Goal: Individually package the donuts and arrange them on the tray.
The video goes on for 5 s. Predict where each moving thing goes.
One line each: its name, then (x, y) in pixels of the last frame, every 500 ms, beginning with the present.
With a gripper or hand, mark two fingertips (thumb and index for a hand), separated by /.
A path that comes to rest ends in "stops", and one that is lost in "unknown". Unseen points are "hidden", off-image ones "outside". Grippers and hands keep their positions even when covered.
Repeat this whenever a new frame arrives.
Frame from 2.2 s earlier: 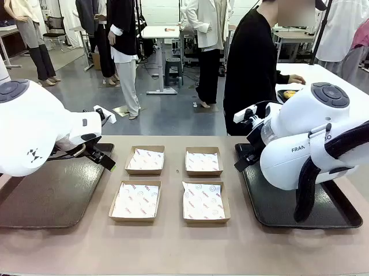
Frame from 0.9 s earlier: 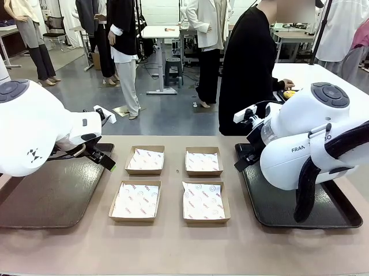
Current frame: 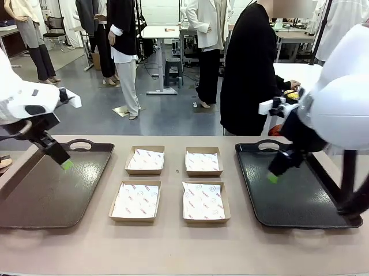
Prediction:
small black serving tray: (303, 99) (303, 99) (303, 98) (304, 96) (304, 94) (300, 96) (291, 101) (270, 102) (240, 102) (210, 101) (188, 107)
dark donut with colorful sprinkles: hidden hidden hidden hidden (293, 94) (289, 95) (275, 98) (252, 97) (224, 95) (197, 93) (178, 97)
yellow frosted donut: (292, 94) (292, 94) (291, 92) (289, 90) (288, 87) (285, 89) (280, 92) (266, 93) (242, 93) (219, 94) (204, 100)
chocolate frosted donut: hidden hidden hidden hidden (315, 96) (310, 98) (296, 103) (268, 104) (232, 102) (197, 101) (172, 106)
red frosted donut: hidden (311, 94) (311, 92) (310, 90) (310, 87) (307, 89) (301, 95) (283, 98) (253, 100) (222, 101) (201, 110)
hand on the left: outside outside outside outside (313, 103)/(310, 108) (307, 105)/(303, 109) (285, 108)/(280, 112) (250, 106)/(245, 110) (215, 102)/(210, 106) (180, 98)/(175, 102) (155, 101)/(150, 104)
hand on the right: (295, 89)/(300, 85) (296, 89)/(302, 87) (296, 88)/(302, 86) (296, 86)/(302, 85) (296, 84)/(302, 83) (295, 86)/(299, 85) (294, 91)/(299, 90) (284, 94)/(291, 95) (262, 97)/(268, 99) (239, 101)/(245, 103) (224, 110)/(230, 113)
robot's left gripper: (68, 167)/(50, 152) (68, 168)/(50, 153) (62, 131)/(53, 143) (23, 125)/(26, 154) outside/(2, 156) stops
robot's right gripper: (293, 166)/(271, 180) (294, 167)/(272, 180) (320, 154)/(313, 140) (353, 148)/(363, 115) (365, 159)/outside (365, 164)/outside stops

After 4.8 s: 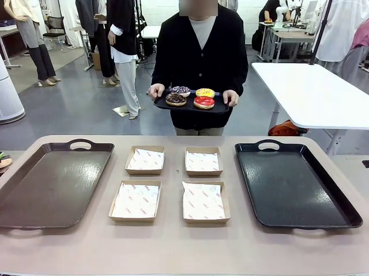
small black serving tray: (191, 101) (183, 114) (173, 116) (164, 121) (160, 122) (163, 121) (171, 118) (179, 114) (183, 111) (184, 108) (184, 106)
dark donut with colorful sprinkles: (180, 91) (174, 102) (163, 103) (150, 110) (145, 111) (148, 110) (156, 107) (163, 104) (167, 101) (169, 98) (169, 97)
yellow frosted donut: (205, 94) (201, 106) (191, 107) (181, 111) (176, 112) (179, 110) (186, 107) (193, 104) (196, 102) (197, 99) (197, 97)
chocolate frosted donut: (176, 99) (165, 112) (153, 115) (144, 122) (141, 124) (144, 123) (152, 119) (160, 115) (164, 112) (166, 108) (166, 106)
red frosted donut: (204, 102) (196, 117) (187, 120) (180, 125) (177, 126) (180, 124) (187, 120) (195, 116) (198, 113) (199, 109) (199, 107)
hand on the left: (159, 95)/(154, 99) (149, 106)/(144, 109) (136, 108)/(131, 110) (123, 116)/(117, 119) (118, 119)/(113, 122) (121, 118)/(116, 121) (129, 114)/(125, 118) (138, 111)/(134, 114) (142, 108)/(138, 111) (145, 105)/(141, 108) (146, 103)/(141, 106)
hand on the right: (225, 103)/(231, 106) (221, 118)/(227, 121) (215, 120)/(220, 124) (207, 122)/(214, 126) (204, 122)/(210, 126) (206, 120)/(212, 123) (213, 116)/(219, 119) (219, 112)/(225, 115) (222, 110)/(228, 113) (221, 106)/(228, 109) (220, 103)/(227, 108)
robot's left gripper: outside/(1, 157) outside/(1, 157) outside/(1, 157) outside/(1, 157) outside/(1, 157) outside/(1, 157) outside/(1, 156) (55, 98)/(45, 124) (118, 122)/(95, 129) (133, 142)/(110, 142) (135, 151)/(112, 150)

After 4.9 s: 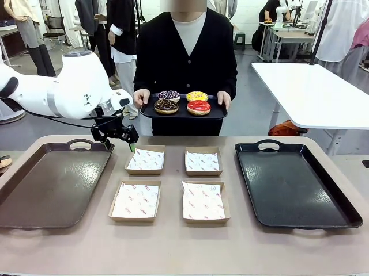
paper-lined cardboard box: (145, 160) (145, 160) (145, 160) (145, 160) (145, 160) (145, 160) (145, 161) (146, 161) (146, 147) (146, 130) (146, 127)
hand on the left: (145, 103)/(141, 106) (146, 103)/(142, 106) (146, 103)/(142, 106) (147, 103)/(143, 107) (147, 103)/(143, 107) (147, 103)/(143, 107) (147, 102)/(143, 106) (147, 101)/(143, 105) (146, 100)/(142, 104) (151, 96)/(144, 97) (179, 90)/(178, 97)
robot's left gripper: (133, 150)/(110, 148) (137, 152)/(115, 151) (137, 152)/(114, 151) (137, 153)/(115, 152) (139, 157)/(122, 156) (135, 158)/(129, 158) (133, 158)/(129, 158) (130, 158)/(130, 158) (130, 140)/(130, 140) (129, 122)/(129, 122) (129, 121)/(129, 121)

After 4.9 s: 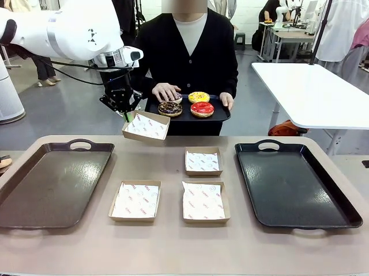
small black serving tray: (187, 108) (188, 110) (189, 112) (189, 112) (191, 112) (190, 112) (184, 113) (181, 113) (179, 111) (180, 108) (182, 107)
dark donut with colorful sprinkles: (171, 98) (169, 92) (165, 91) (156, 109) (150, 129) (150, 131) (145, 131) (123, 130) (90, 143) (70, 153) (63, 156)
yellow frosted donut: (199, 98) (199, 100) (199, 101) (200, 101) (201, 101) (201, 102) (195, 103) (192, 103) (191, 102) (192, 100) (194, 99)
chocolate frosted donut: (170, 109) (171, 111) (171, 112) (172, 113) (173, 113) (172, 112) (166, 113) (163, 114) (162, 111) (163, 108) (165, 106)
red frosted donut: (202, 109) (203, 112) (203, 113) (204, 113) (206, 113) (205, 113) (199, 114) (196, 114) (194, 111) (195, 109) (197, 107)
paper-lined cardboard box: (146, 127) (146, 127) (146, 128) (146, 128) (146, 129) (146, 130) (142, 130) (118, 128) (84, 142) (64, 151) (56, 153)
hand on the left: (180, 90)/(178, 99) (175, 89)/(178, 91) (169, 91)/(176, 90) (162, 106)/(170, 108) (161, 110)/(164, 116) (163, 90)/(160, 97) (142, 107)/(140, 111) (139, 107)/(136, 111) (138, 106)/(135, 109) (140, 103)/(137, 107) (142, 101)/(140, 105)
hand on the right: (225, 105)/(230, 109) (226, 108)/(230, 111) (226, 109)/(230, 112) (226, 109)/(231, 112) (228, 109)/(233, 111) (228, 109)/(233, 112) (222, 110)/(227, 113) (219, 110)/(224, 113) (218, 107)/(222, 110) (218, 105)/(223, 108) (220, 105)/(224, 106)
robot's left gripper: (129, 120)/(129, 120) (129, 121)/(129, 121) (129, 121)/(129, 121) (129, 121)/(129, 121) (129, 121)/(129, 121) (129, 121)/(129, 121) (129, 121)/(129, 121) (107, 117)/(107, 117) (62, 134)/(62, 134) (36, 146)/(35, 147) (34, 148)/(34, 148)
robot's right gripper: (365, 164)/outside (365, 164)/outside (365, 164)/outside (365, 164)/outside (365, 164)/outside (365, 164)/outside (365, 164)/outside (324, 140)/(317, 109) (264, 124)/(245, 103) (239, 148)/(216, 136) (236, 150)/(213, 138)

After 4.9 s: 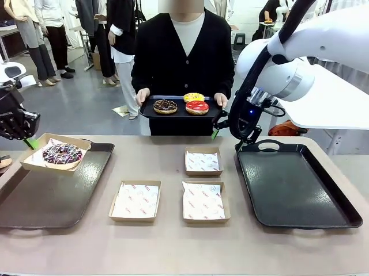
dark donut with colorful sprinkles: (62, 156) (64, 155) (67, 154) (71, 154) (72, 155) (77, 153) (84, 152) (88, 154) (89, 156) (89, 159) (87, 160)
paper-lined cardboard box: (56, 154) (58, 153) (61, 152) (65, 152) (68, 153) (72, 152) (79, 150) (83, 152) (85, 154) (85, 157) (83, 159)
robot's left gripper: (34, 148)/(34, 148) (34, 148)/(34, 148) (41, 146)/(41, 146) (48, 144)/(48, 144) (49, 147)/(49, 147) (53, 145)/(53, 145) (63, 144)/(63, 144) (67, 146)/(67, 146) (68, 147)/(68, 147) (74, 148)/(65, 148) (79, 145)/(58, 146)
robot's right gripper: (236, 150)/(213, 139) (236, 149)/(213, 138) (239, 156)/(216, 148) (232, 164)/(210, 159) (231, 162)/(208, 159) (232, 161)/(209, 159) (232, 159)/(209, 158) (234, 160)/(211, 159) (231, 161)/(214, 161) (225, 163)/(221, 163) (223, 162)/(222, 162)

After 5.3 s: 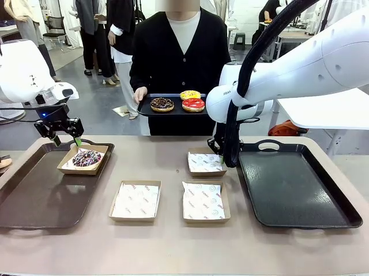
small black serving tray: (178, 105) (177, 105) (176, 104) (176, 104) (176, 105) (176, 107) (176, 107) (179, 108) (181, 110) (181, 110) (178, 113)
yellow frosted donut: (190, 96) (189, 97) (189, 95) (189, 95) (189, 95) (189, 97) (187, 88) (191, 94) (210, 124) (210, 132) (209, 133)
chocolate frosted donut: (162, 105) (161, 105) (160, 104) (160, 104) (160, 105) (160, 107) (160, 108) (163, 109) (165, 112) (165, 113) (161, 113)
paper-lined cardboard box: (206, 162) (208, 147) (211, 139) (212, 133) stops
hand on the left: (140, 100)/(138, 104) (139, 100)/(137, 104) (138, 98)/(136, 102) (141, 91)/(135, 98) (170, 88)/(173, 90) (190, 97)/(200, 95) (190, 92)/(200, 88) (198, 94)/(208, 91) (212, 120)/(223, 121) (214, 119)/(225, 122) (141, 105)/(133, 114)
robot's left gripper: (79, 145)/(58, 145) (75, 136)/(51, 142) (23, 121)/(11, 142) outside outside stops
robot's right gripper: (223, 162)/(222, 162) (224, 149)/(224, 149) (231, 136)/(230, 136) (230, 130)/(230, 130) stops

